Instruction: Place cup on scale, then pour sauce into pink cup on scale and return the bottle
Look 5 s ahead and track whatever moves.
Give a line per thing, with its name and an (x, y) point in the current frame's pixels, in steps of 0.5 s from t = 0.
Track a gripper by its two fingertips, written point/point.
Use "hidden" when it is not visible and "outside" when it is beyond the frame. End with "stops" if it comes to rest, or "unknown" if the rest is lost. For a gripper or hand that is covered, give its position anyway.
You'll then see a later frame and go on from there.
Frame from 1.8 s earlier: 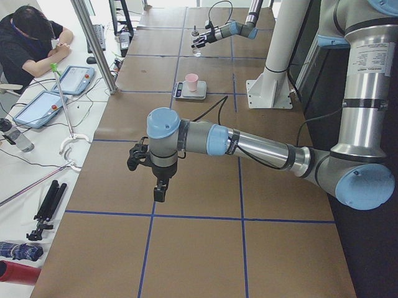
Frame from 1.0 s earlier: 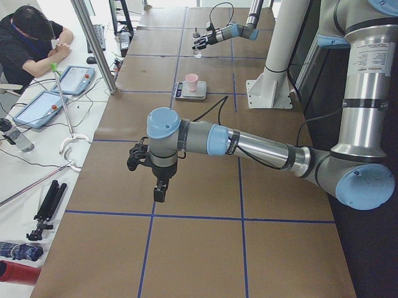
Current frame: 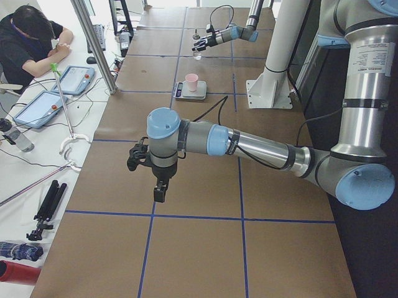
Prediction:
right gripper: (193, 50)/(193, 45) (193, 51)/(194, 45) (193, 51)/(194, 45) (193, 52)/(194, 45) (193, 52)/(194, 44) (195, 52)/(196, 44) (197, 51)/(198, 43) (200, 50)/(201, 42) (203, 47)/(203, 39) (204, 41)/(204, 34) (198, 35)/(198, 27)

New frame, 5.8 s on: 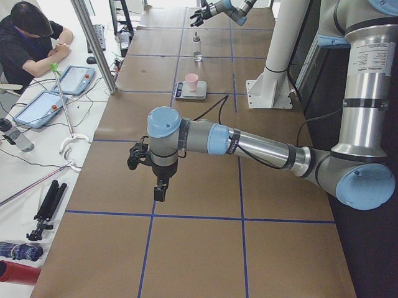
left gripper: (159, 201)/(160, 196) (159, 201)/(160, 196) (159, 201)/(160, 196) (159, 201)/(160, 196) (159, 201)/(160, 196) (159, 202)/(160, 197) (159, 202)/(161, 198) (159, 203)/(161, 199) (161, 206)/(163, 202) (164, 209)/(166, 205) (168, 213)/(170, 208)
right gripper: (190, 25)/(190, 17) (185, 18)/(185, 10) (182, 11)/(182, 3) outside outside (202, 7)/(202, 4) stops

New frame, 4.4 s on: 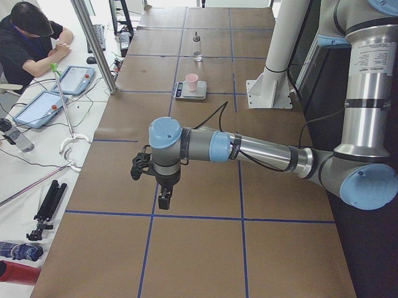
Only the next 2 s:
left gripper: (163, 209)/(165, 204) (167, 212)/(169, 208) (172, 216)/(173, 211) stops

